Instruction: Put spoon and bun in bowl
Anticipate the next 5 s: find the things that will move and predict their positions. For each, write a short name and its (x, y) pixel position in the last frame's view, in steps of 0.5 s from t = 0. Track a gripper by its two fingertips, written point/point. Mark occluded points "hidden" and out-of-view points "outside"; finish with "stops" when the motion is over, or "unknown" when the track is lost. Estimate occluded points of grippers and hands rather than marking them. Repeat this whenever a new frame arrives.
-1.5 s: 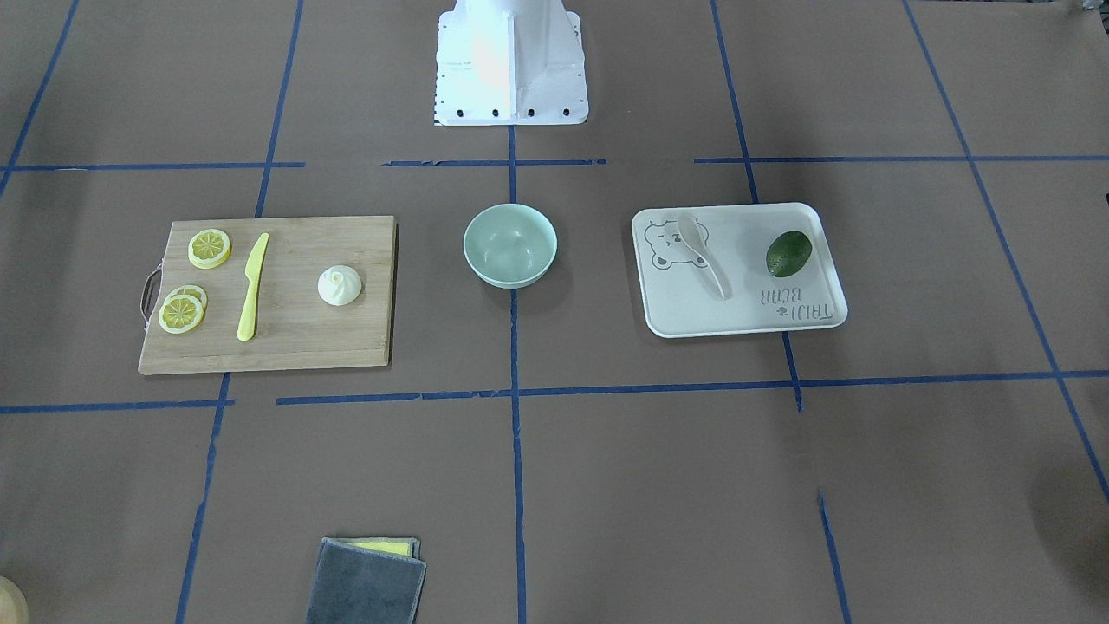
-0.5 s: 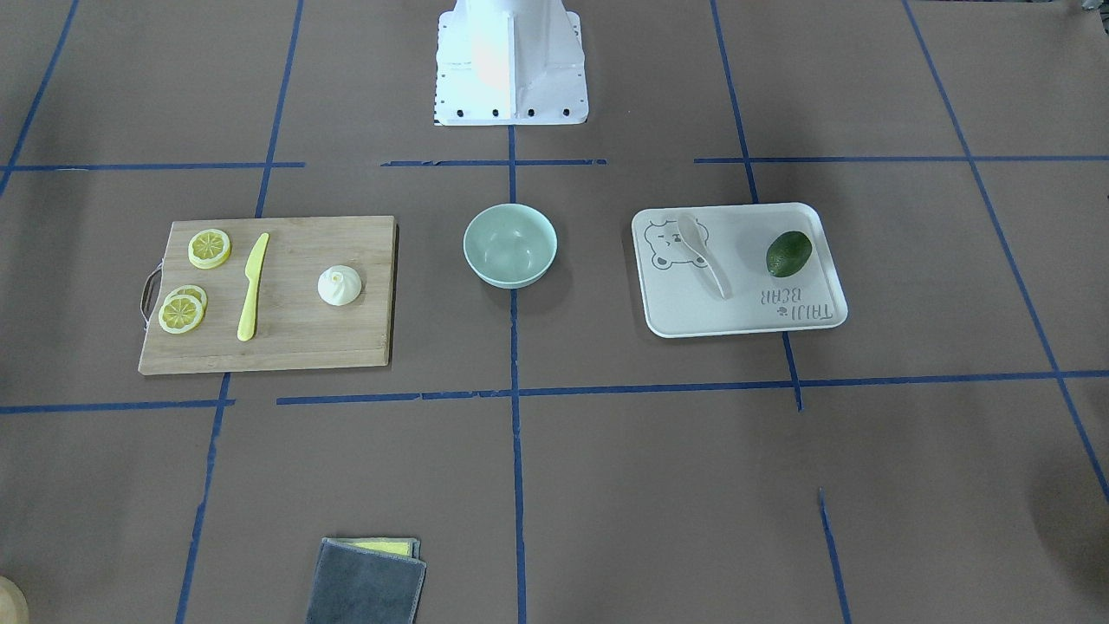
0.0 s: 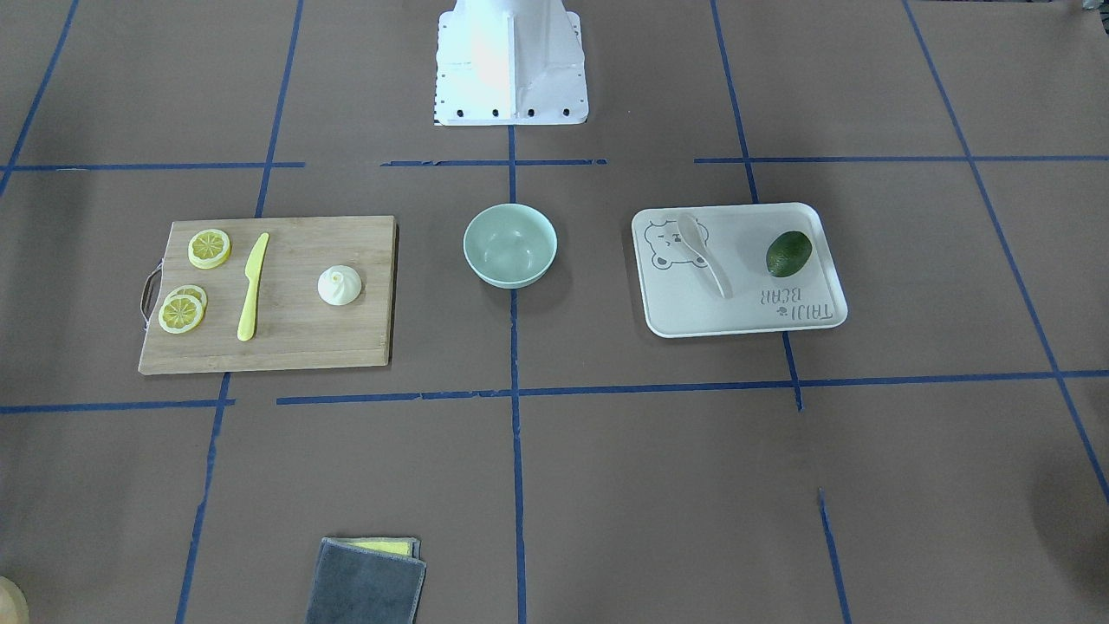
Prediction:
white spoon: (702, 253) (702, 253) (702, 253) (702, 253) (702, 253) (702, 253) (702, 253) (701, 253) (699, 252) (697, 252) (643, 257)
robot's left gripper: outside outside (1030, 296)/(949, 266) (897, 303)/(829, 294) (788, 290)/(744, 296) (747, 275)/(713, 282) (731, 266)/(698, 273) (727, 268)/(696, 274) (718, 272)/(697, 276) (709, 270)/(700, 272) (656, 263)/(646, 266)

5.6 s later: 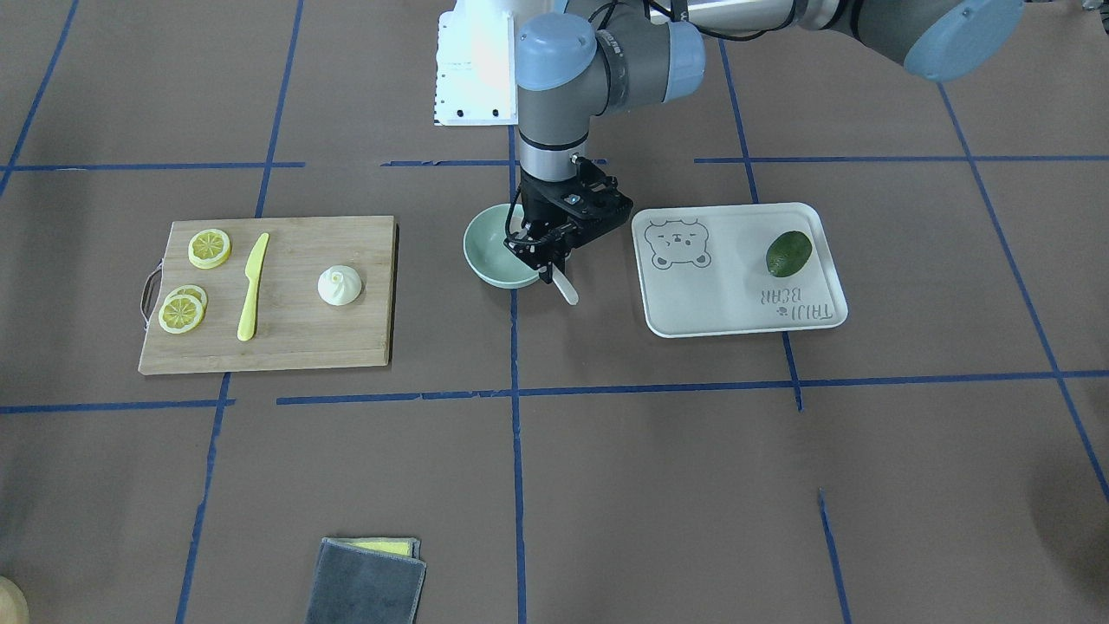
round white bun: (340, 286) (340, 286) (340, 286) (340, 286) (340, 286) (340, 286) (340, 286) (340, 286) (340, 286) (340, 286) (396, 275)
robot's left gripper: (557, 276)/(548, 281) (546, 269)/(535, 274) (565, 247)/(524, 261) (680, 245)/(613, 242) (1001, 298)/(916, 282) outside outside stops
robot's right gripper: outside outside outside outside outside outside (166, 257)/(87, 290) (337, 264)/(270, 283) (366, 266)/(312, 280) (358, 274)/(323, 282) (379, 274)/(371, 276)

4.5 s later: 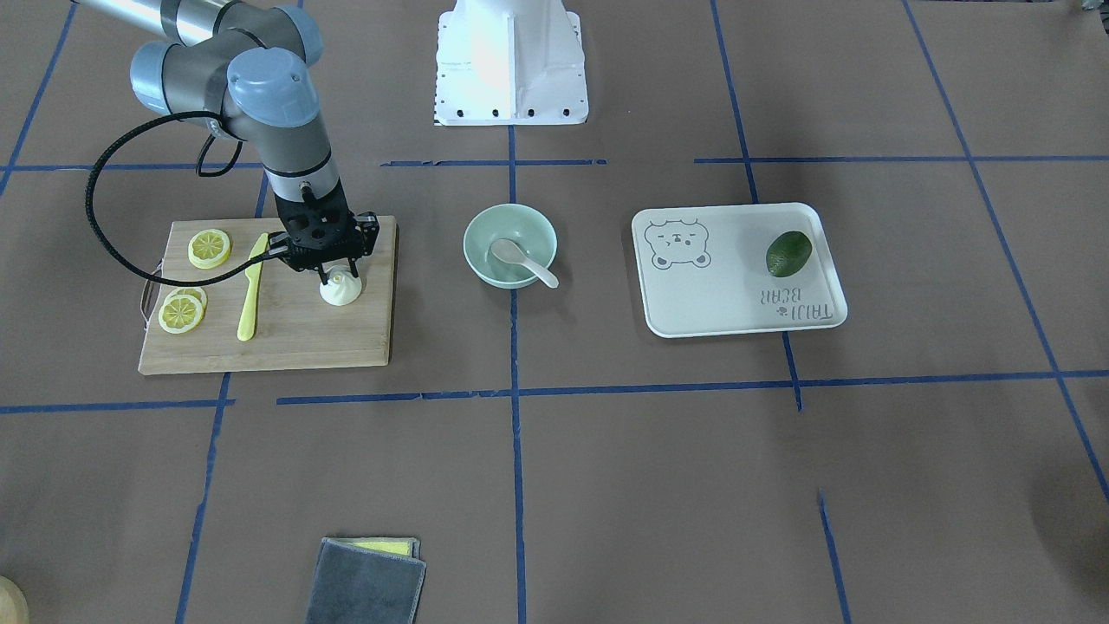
round white bun: (340, 286) (399, 274) (458, 262) (501, 253) (496, 251) stops
robot's right gripper: (356, 275)/(325, 282) (383, 273)/(375, 275) (489, 237)/(482, 238) (517, 233)/(487, 236) (493, 252)/(425, 264) (261, 325)/(178, 356) outside outside outside stops

